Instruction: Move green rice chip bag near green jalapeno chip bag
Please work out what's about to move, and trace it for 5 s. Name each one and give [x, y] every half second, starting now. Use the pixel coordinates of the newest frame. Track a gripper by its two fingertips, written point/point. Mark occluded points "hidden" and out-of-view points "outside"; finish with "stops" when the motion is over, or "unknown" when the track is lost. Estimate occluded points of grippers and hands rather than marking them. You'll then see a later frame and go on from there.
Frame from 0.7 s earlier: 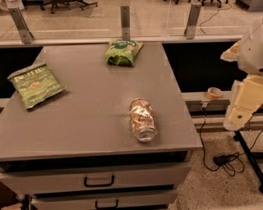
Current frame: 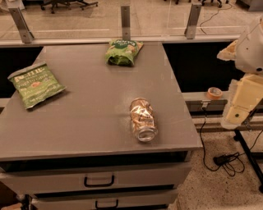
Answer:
green rice chip bag: [123, 52] [123, 52] [123, 52] [123, 52] [123, 52] [123, 52] [123, 52] [123, 52] [120, 52] [117, 52] [114, 48]
robot gripper: [227, 126]/[218, 57] [190, 108]/[184, 49] [168, 95]/[166, 41] [155, 88]/[157, 35] [139, 82]/[148, 32] [123, 74]/[138, 30] [114, 69]/[131, 34] [110, 65]/[127, 38] [108, 62]/[121, 42] [109, 57]/[115, 47] [109, 48]/[112, 42]

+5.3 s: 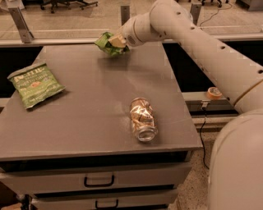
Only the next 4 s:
green rice chip bag: [113, 44] [110, 45] [100, 49] [90, 57] [83, 68] [81, 74] [80, 80] stops
robot gripper: [109, 41]/[111, 36] [107, 41]/[109, 37] [99, 45]/[100, 40] [90, 52]/[92, 47] [84, 63]/[86, 56] [84, 74]/[86, 58] [88, 88]/[90, 47] [101, 75]/[115, 30] [122, 50]/[151, 5]

